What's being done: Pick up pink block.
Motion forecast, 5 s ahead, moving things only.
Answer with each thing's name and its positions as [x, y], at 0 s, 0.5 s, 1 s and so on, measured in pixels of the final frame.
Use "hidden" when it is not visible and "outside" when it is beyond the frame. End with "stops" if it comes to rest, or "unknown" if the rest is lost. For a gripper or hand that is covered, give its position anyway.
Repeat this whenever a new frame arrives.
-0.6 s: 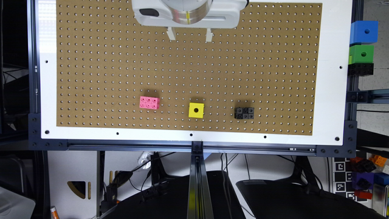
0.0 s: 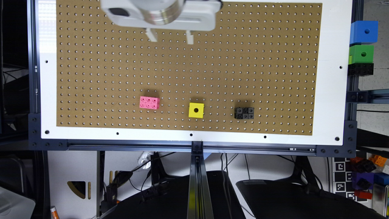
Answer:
gripper: [172, 38] [149, 71] [128, 82] [128, 87] [136, 95] [141, 97] [146, 101] [150, 101] [150, 104] stops

